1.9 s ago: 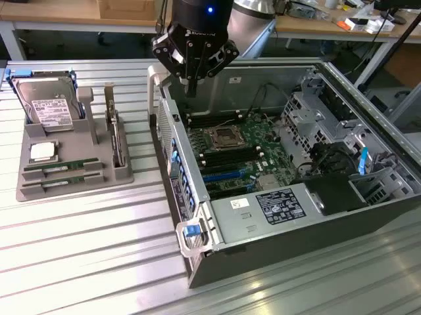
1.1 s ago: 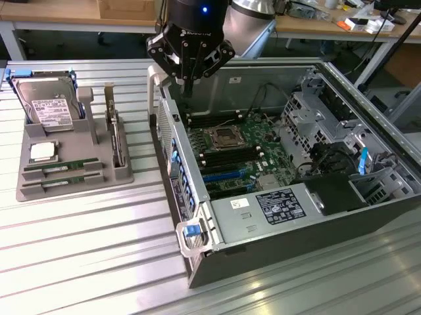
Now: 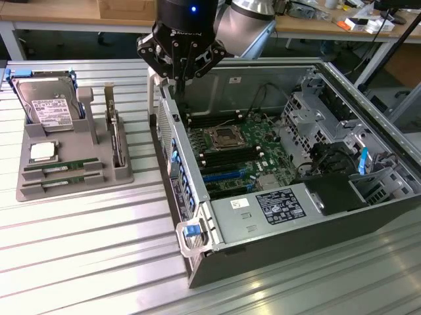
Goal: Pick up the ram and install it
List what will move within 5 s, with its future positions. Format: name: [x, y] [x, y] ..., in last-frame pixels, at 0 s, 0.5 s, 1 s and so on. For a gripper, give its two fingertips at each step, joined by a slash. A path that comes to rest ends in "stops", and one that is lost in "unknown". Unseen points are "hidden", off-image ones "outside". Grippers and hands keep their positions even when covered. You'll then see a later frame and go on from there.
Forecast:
gripper: [179, 95]/[179, 95] [176, 95]/[175, 95] [173, 95]/[173, 95] [171, 95]/[171, 95] [168, 96]/[167, 96] [165, 96]/[165, 96] [164, 96]/[163, 96] [161, 96]/[161, 96] [157, 96]/[157, 96] [154, 97]/[153, 97] [148, 97]/[148, 97]

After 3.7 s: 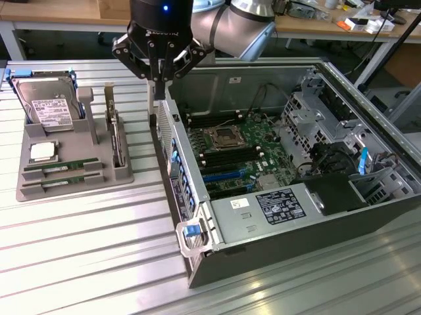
gripper: [160, 96]/[160, 96] [156, 97]/[156, 97] [152, 97]/[152, 97] [147, 97]/[146, 98] [143, 98]/[143, 98] [138, 98]/[138, 98] [135, 98]/[134, 98] [132, 99]/[132, 99] [129, 99]/[128, 99] [126, 99]/[125, 99] [122, 99]/[122, 99]

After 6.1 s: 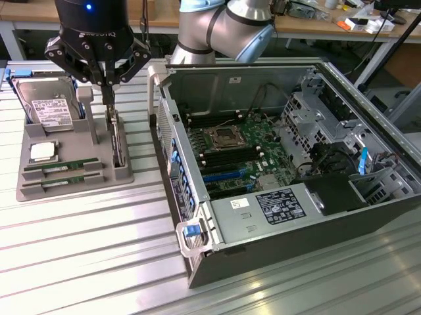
gripper: [111, 101]/[110, 101] [105, 101]/[104, 101] [100, 101]/[100, 101] [98, 102]/[97, 102] [95, 102]/[94, 102] [91, 102]/[91, 102] [88, 102]/[88, 103] [86, 103]/[86, 103] [84, 103]/[83, 103] [81, 103]/[81, 103] [80, 103]/[80, 103]

